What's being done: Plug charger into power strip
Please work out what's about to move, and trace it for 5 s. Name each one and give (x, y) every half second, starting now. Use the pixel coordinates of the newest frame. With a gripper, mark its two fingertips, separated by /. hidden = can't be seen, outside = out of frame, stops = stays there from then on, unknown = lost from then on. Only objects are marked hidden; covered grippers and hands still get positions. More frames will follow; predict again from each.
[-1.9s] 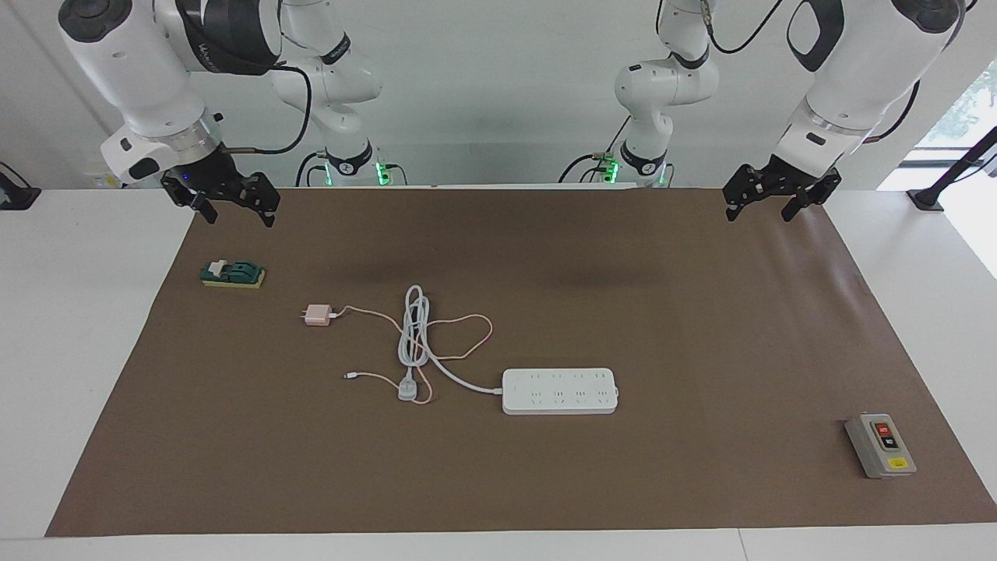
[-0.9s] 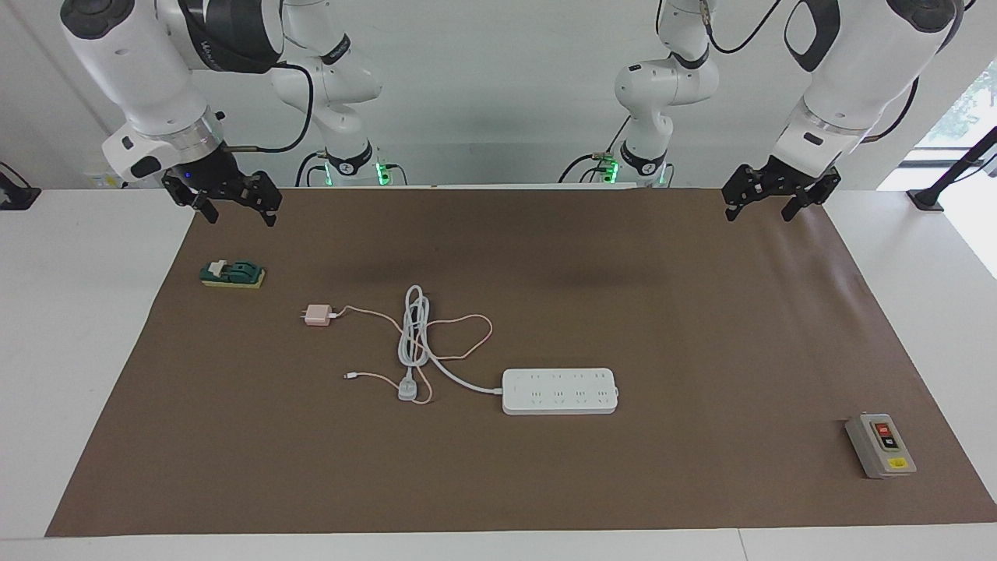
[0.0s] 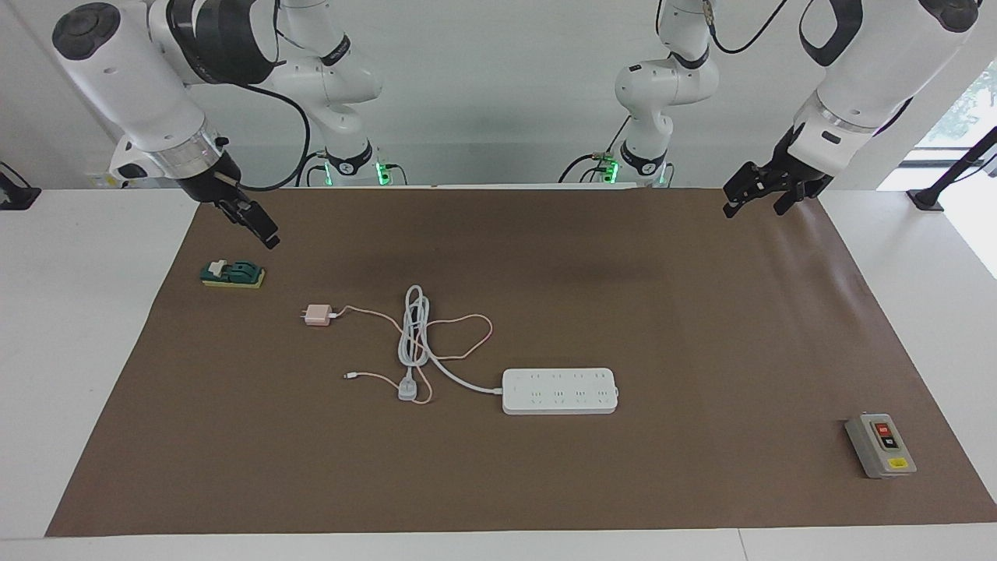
pink charger: (318, 315) (318, 315) (318, 315) (318, 315) (318, 315) (318, 315) (318, 315) (326, 309) (374, 300) (414, 293) (461, 281)
robot's left gripper: (731, 212)/(777, 209) (701, 220)/(736, 227) (673, 240)/(685, 260) (617, 237)/(617, 262) (584, 239)/(580, 268) (569, 240)/(565, 269) (555, 244)/(549, 273) (548, 254)/(544, 281) (544, 258)/(540, 284) stops
robot's right gripper: (239, 220)/(272, 243) (275, 231)/(283, 270) (282, 257)/(274, 298) (300, 266)/(299, 302) (310, 285)/(308, 321) (311, 291)/(311, 325) (311, 291)/(312, 325) (317, 302)/(317, 319) (354, 297)/(355, 316) (421, 282)/(423, 301) (462, 268)/(465, 287)

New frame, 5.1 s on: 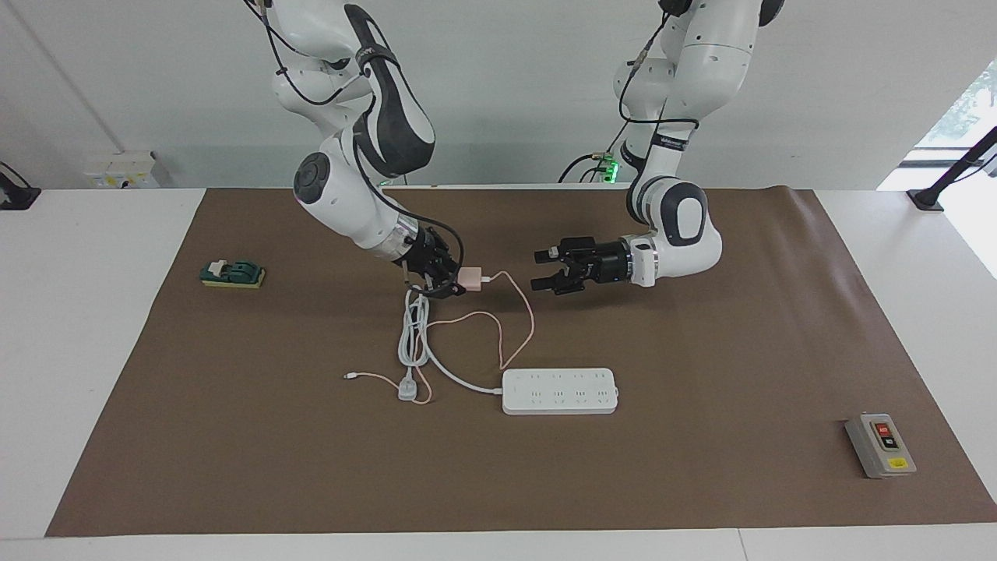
pink charger: (469, 279) (509, 271) (519, 282) (526, 282) (530, 283) (534, 284) (551, 282) (581, 274) (629, 268) (680, 244) (707, 236)
robot's left gripper: (539, 263)/(535, 288) (535, 264)/(532, 289) (535, 266)/(533, 290) (535, 266)/(533, 292) (528, 278)/(528, 289) (529, 280)/(529, 290) (542, 288)/(543, 298) (571, 269)/(575, 277) (620, 277)/(628, 282) (675, 242)/(688, 246) (706, 240)/(720, 242)
robot's right gripper: (466, 267)/(469, 285) (494, 264)/(498, 281) (503, 275)/(507, 293) (512, 272)/(516, 290) (514, 272)/(518, 290) (514, 271)/(518, 292) (486, 263)/(495, 299) (373, 242)/(401, 268) (295, 224)/(340, 234) (254, 228)/(306, 231) (211, 227)/(265, 229)

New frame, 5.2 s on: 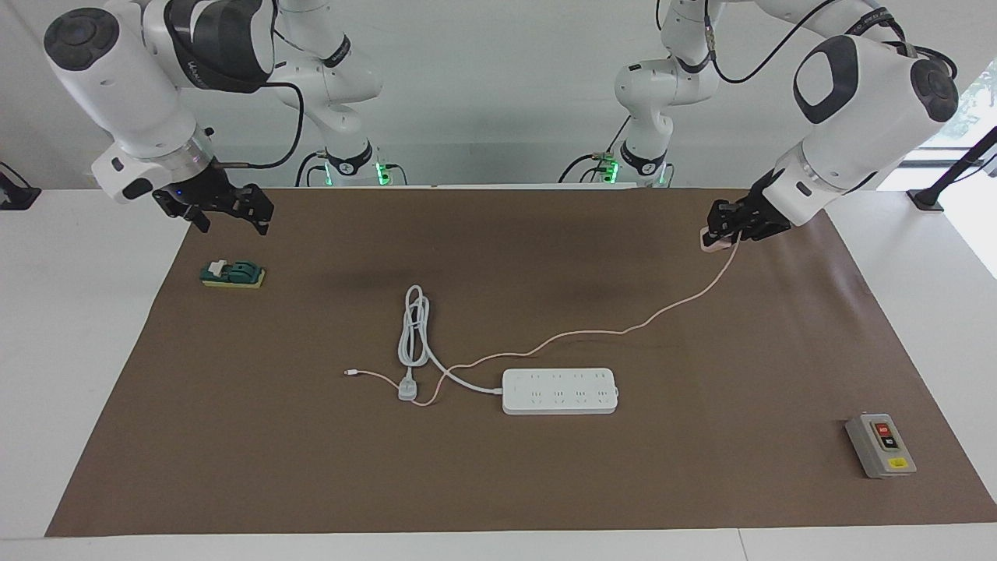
pink charger: (713, 238) (722, 227) (724, 217) (731, 217) (712, 253) (685, 303) (654, 344) (626, 359) (611, 365) stops
robot's left gripper: (713, 241)/(727, 243) (726, 232)/(738, 227) (728, 224)/(738, 217) (733, 225)/(742, 216) (735, 257)/(738, 244) (679, 320)/(677, 305) (670, 352)/(664, 338) (632, 367)/(626, 353) (616, 372)/(611, 358) stops

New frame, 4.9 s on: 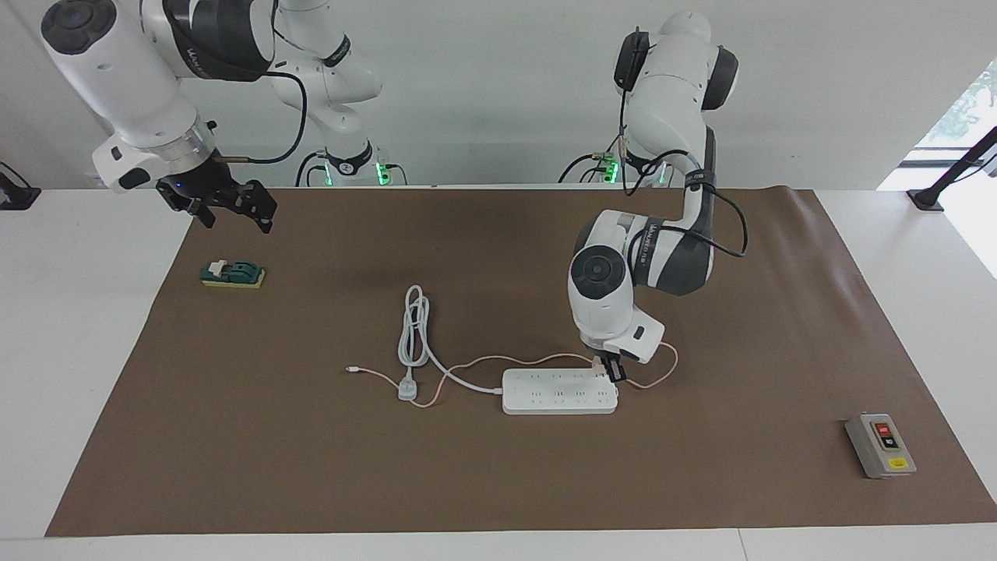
robot's left gripper: (611, 369)/(607, 355) (608, 368)/(604, 354) (605, 371)/(602, 357) (610, 373)/(607, 358) (611, 374)/(608, 360) (610, 375)/(608, 360) (609, 377)/(606, 362) (608, 378)/(606, 364) (608, 379)/(606, 365) (605, 384)/(604, 361) (625, 377)/(625, 332)

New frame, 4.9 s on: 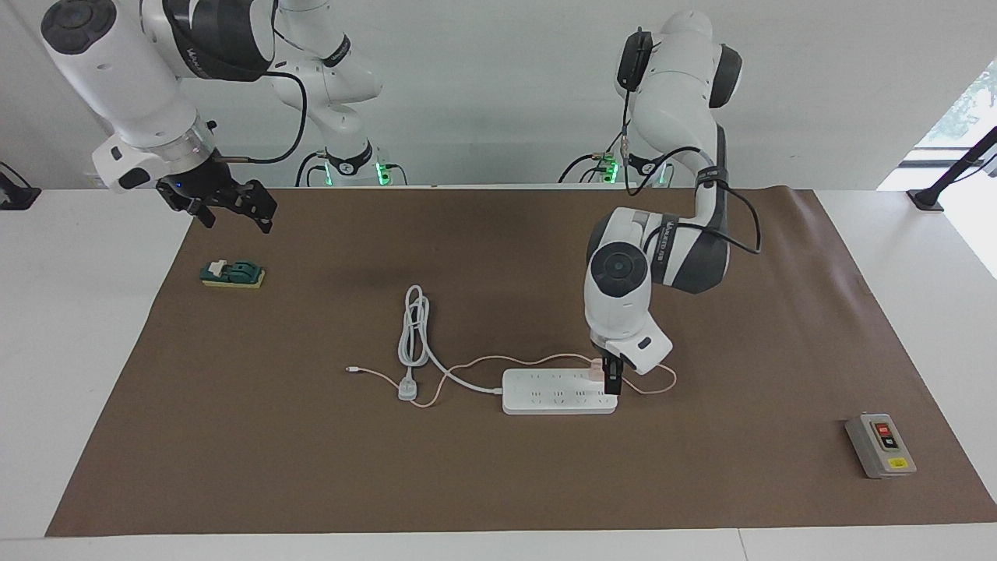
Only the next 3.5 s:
robot's left gripper: (612, 385)/(612, 341) (670, 348)/(677, 303) (798, 323)/(821, 286) (855, 271)/(888, 243) (834, 238)/(872, 217) (757, 227)/(805, 217) (741, 207)/(789, 200) (734, 204)/(786, 204)

